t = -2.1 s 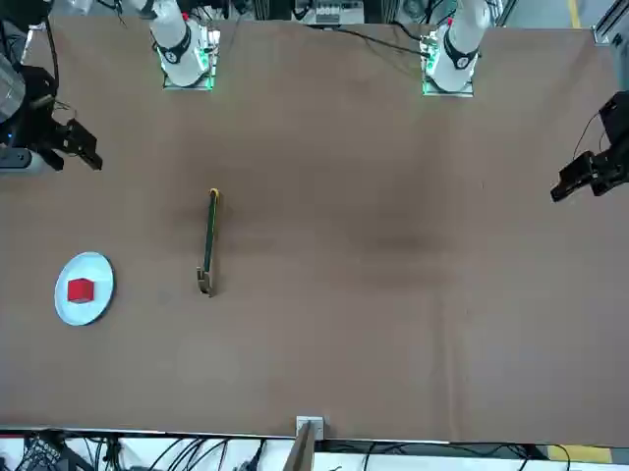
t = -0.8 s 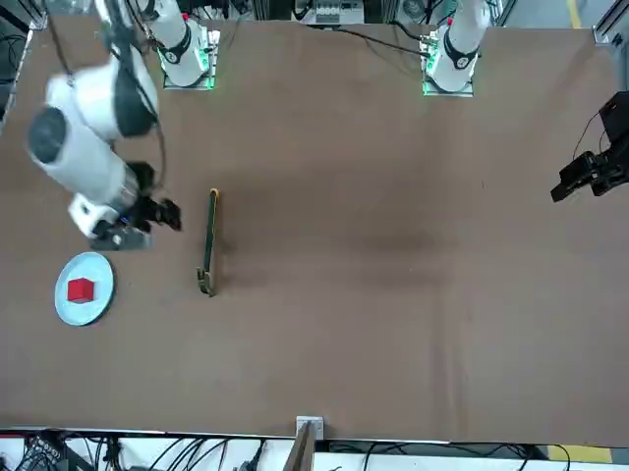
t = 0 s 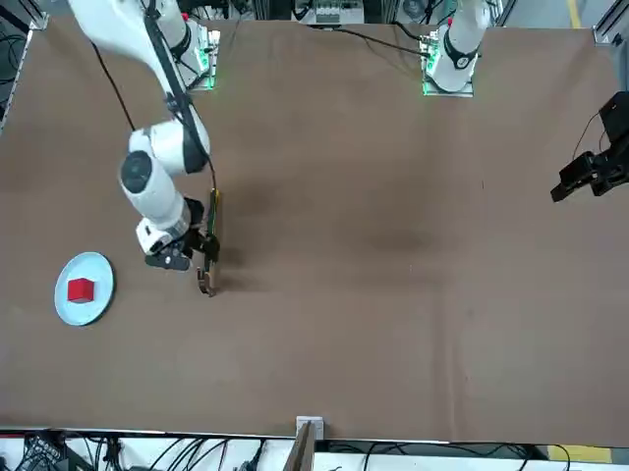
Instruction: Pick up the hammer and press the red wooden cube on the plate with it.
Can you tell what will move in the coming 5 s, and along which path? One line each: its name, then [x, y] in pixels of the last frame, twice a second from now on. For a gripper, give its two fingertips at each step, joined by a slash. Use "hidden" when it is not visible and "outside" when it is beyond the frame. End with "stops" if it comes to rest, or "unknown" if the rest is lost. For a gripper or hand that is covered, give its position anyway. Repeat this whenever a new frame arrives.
green and yellow claw hammer: [208, 245] [208, 245] [207, 246] [203, 248] [118, 240] [63, 234] [72, 238] [75, 244] [73, 242] [73, 244] [69, 241]
left gripper: [215, 259]/[190, 259] [219, 267]/[198, 267] [214, 269]/[200, 268] [205, 271]/[197, 270] [120, 268]/[109, 267] [66, 263]/[54, 261] [75, 267]/[64, 265] [77, 272]/[67, 270] [77, 269]/[66, 267] [77, 270]/[66, 268] [72, 267]/[61, 265]

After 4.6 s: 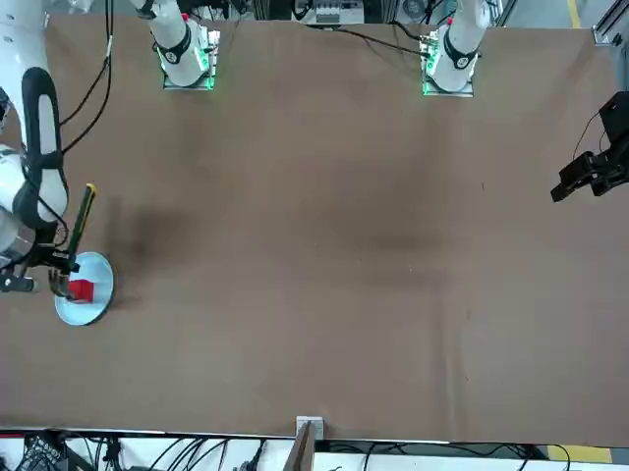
green and yellow claw hammer: [74, 244] [67, 239] [86, 237] [105, 235] [136, 235] [177, 239] [219, 242] stops
left gripper: [77, 271]/[66, 269] [71, 266]/[59, 264] [91, 264]/[79, 262] [111, 262]/[99, 261] [141, 262]/[130, 261] [182, 264]/[172, 263] [222, 266]/[213, 265] [222, 265]/[213, 264] [229, 264]/[207, 263] [200, 260]/[172, 259] [155, 228]/[122, 230]

